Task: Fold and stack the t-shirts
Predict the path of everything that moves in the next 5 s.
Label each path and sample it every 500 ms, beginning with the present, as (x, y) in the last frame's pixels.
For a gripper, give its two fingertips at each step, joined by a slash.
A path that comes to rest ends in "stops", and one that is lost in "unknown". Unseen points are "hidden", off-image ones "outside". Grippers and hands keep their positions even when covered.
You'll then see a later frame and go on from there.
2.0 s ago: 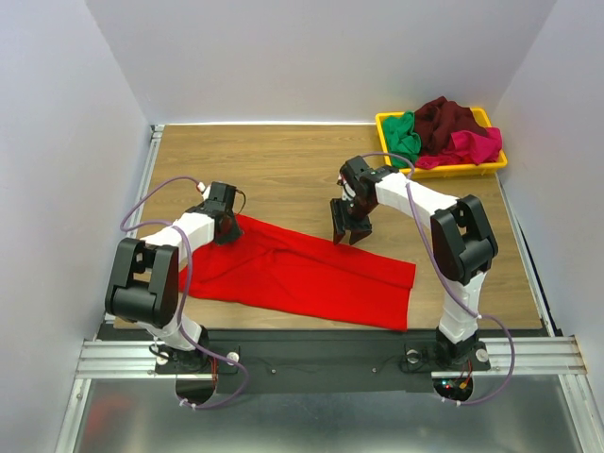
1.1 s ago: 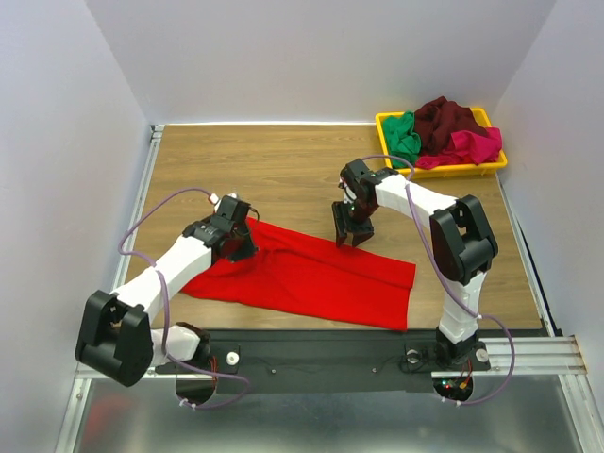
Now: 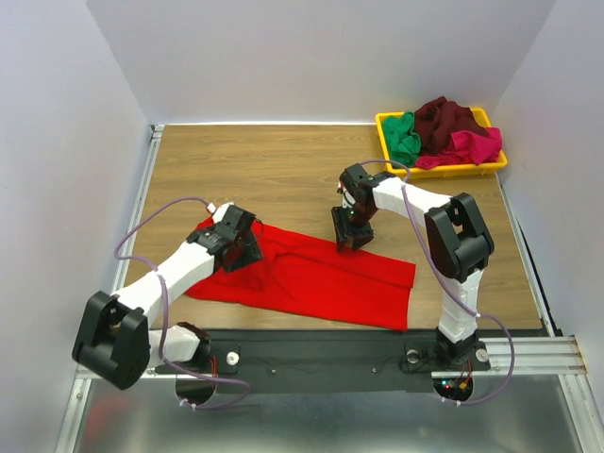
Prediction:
red t-shirt: (296, 273) (296, 273) (296, 273) (296, 273) (296, 273) (296, 273) (296, 273) (296, 273) (296, 272) (298, 262) (308, 239)
robot's left gripper: (240, 264)/(257, 258) (240, 268)/(256, 262) (238, 281)/(253, 274) (237, 292)/(251, 285) (250, 252)/(265, 247) (249, 272)/(264, 268) (244, 290)/(259, 284) (245, 271)/(262, 265) (229, 265)/(245, 258) (234, 231)/(249, 226) (253, 184)/(267, 183)
robot's right gripper: (338, 251)/(352, 250) (338, 251)/(352, 250) (338, 251)/(351, 250) (337, 251)/(351, 249) (337, 250)/(351, 249) (337, 251)/(351, 249) (337, 250)/(350, 249) (339, 248)/(353, 247) (349, 261)/(363, 259) stops

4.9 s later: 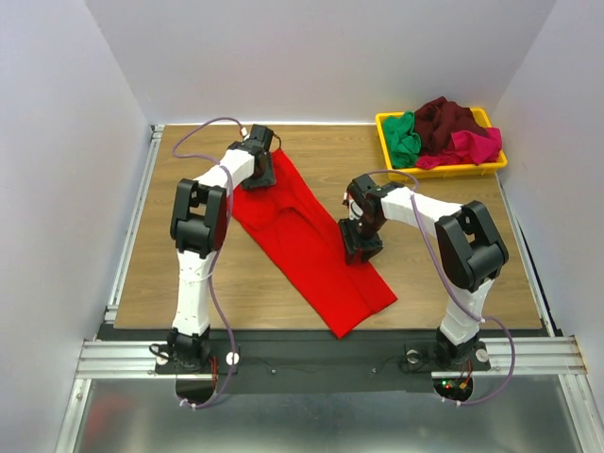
red t-shirt: (308, 242) (308, 232) (307, 230) (309, 228) (297, 211) stops
robot's left gripper: (251, 190)/(265, 188) (258, 163)/(272, 161) (250, 202)/(264, 199) (254, 191)/(268, 188) (253, 170)/(267, 166) (254, 150)/(268, 146) (306, 199)/(321, 200) (315, 243)/(330, 245) (315, 256)/(330, 258) (314, 262)/(330, 265) (318, 264)/(334, 268)
robot's right gripper: (349, 263)/(362, 261) (340, 250)/(354, 247) (346, 259)/(360, 256) (342, 259)/(355, 256) (327, 246)/(340, 244) (333, 242)/(347, 240) (346, 257)/(360, 255) (349, 281)/(363, 278) (344, 279)/(358, 276) (345, 283)/(354, 281) (349, 286)/(349, 286)

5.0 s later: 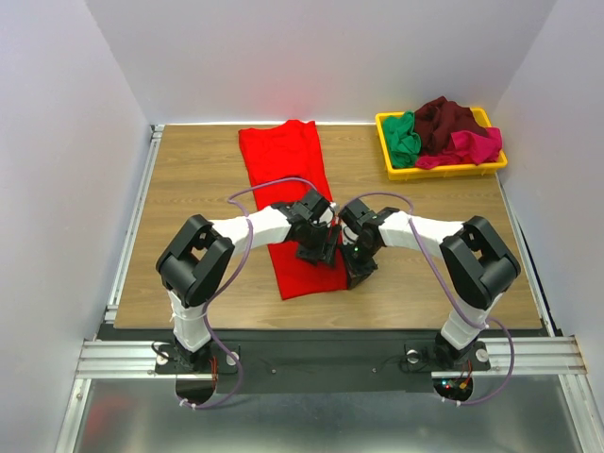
robot's left gripper: (318, 264)/(334, 268) (317, 264)/(333, 269) (311, 267)/(327, 271) (304, 267)/(322, 271) (286, 267)/(305, 272) (285, 255)/(305, 259) (293, 265)/(312, 270) (276, 279)/(296, 283) (264, 294)/(286, 293) (260, 302)/(282, 299) (263, 302)/(277, 299)
robot's right gripper: (349, 286)/(349, 286) (349, 287)/(349, 287) (349, 286)/(349, 286) (349, 286)/(349, 286) (347, 285)/(347, 285) (347, 285)/(347, 285) (335, 278)/(348, 274) (333, 279)/(346, 275) (325, 284)/(335, 280) (329, 283)/(329, 283) (329, 283)/(329, 283)

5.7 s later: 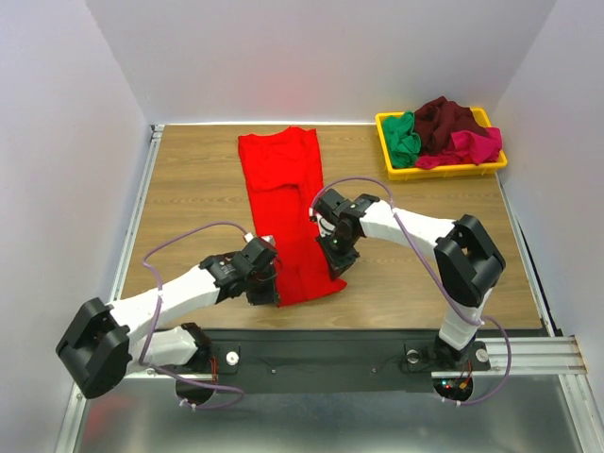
red t-shirt: (291, 215) (291, 213) (290, 208) (290, 203) (290, 200) stops
robot's left gripper: (279, 301)/(279, 301) (289, 304)/(289, 304) (276, 277)/(276, 277) (273, 244)/(273, 244) (270, 233)/(270, 233) (268, 225)/(269, 225) (263, 198)/(278, 193) (280, 234)/(294, 231) (286, 250)/(300, 248) stops
robot's right gripper: (332, 279)/(332, 279) (338, 277)/(338, 277) (328, 253)/(328, 253) (327, 223)/(327, 223) (325, 215)/(325, 215) (323, 208)/(325, 208) (319, 183)/(337, 183) (300, 233)/(317, 230) (304, 233)/(321, 229) (294, 207)/(311, 204) (289, 173)/(308, 171)

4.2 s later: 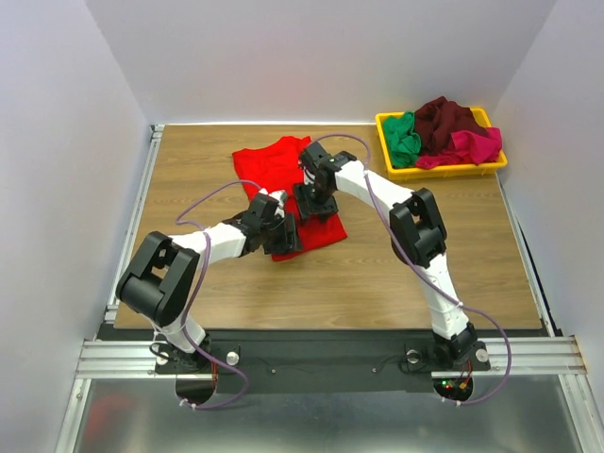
robot's left gripper: (288, 250)/(302, 248) (289, 250)/(304, 249) (286, 254)/(301, 253) (274, 236)/(293, 233) (257, 266)/(276, 261) (255, 267)/(274, 261) (255, 267)/(273, 261) (255, 269)/(270, 264) (259, 264)/(271, 260) (269, 261)/(271, 260) (271, 263)/(271, 263)
robot's right gripper: (302, 225)/(319, 221) (290, 192)/(307, 190) (296, 171)/(316, 170) (324, 223)/(343, 220) (331, 239)/(350, 236) (332, 244)/(347, 241) (333, 243)/(346, 241) (338, 241)/(338, 241) stops

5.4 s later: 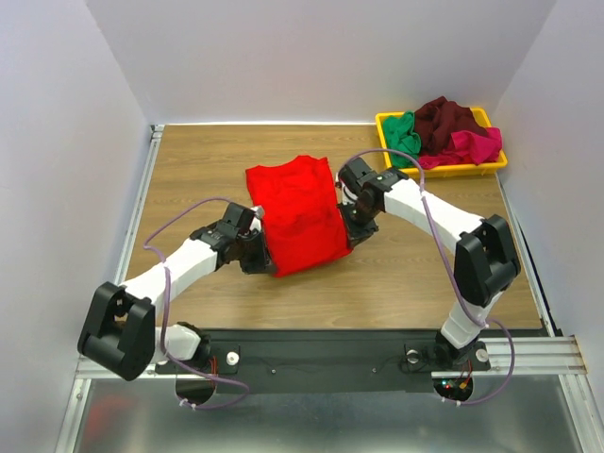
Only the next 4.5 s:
red t-shirt: (299, 214) (308, 233) (313, 238) (313, 237) (314, 231) (312, 223) (309, 220) (305, 210) (298, 206) (295, 204)
robot's left gripper: (276, 270)/(276, 270) (286, 288)/(286, 288) (295, 265)/(295, 265) (281, 252)/(281, 252) (281, 234)/(281, 234) (275, 220)/(275, 220) (270, 220)/(270, 220) (267, 214)/(267, 214) (251, 190)/(261, 180) (264, 165)/(279, 155)
robot's right gripper: (349, 247)/(349, 247) (359, 259)/(359, 259) (353, 244)/(353, 244) (347, 227)/(347, 227) (342, 202)/(342, 202) (336, 189)/(336, 189) (329, 185)/(329, 185) (322, 174)/(322, 174) (306, 156)/(324, 157) (319, 161)/(338, 161)

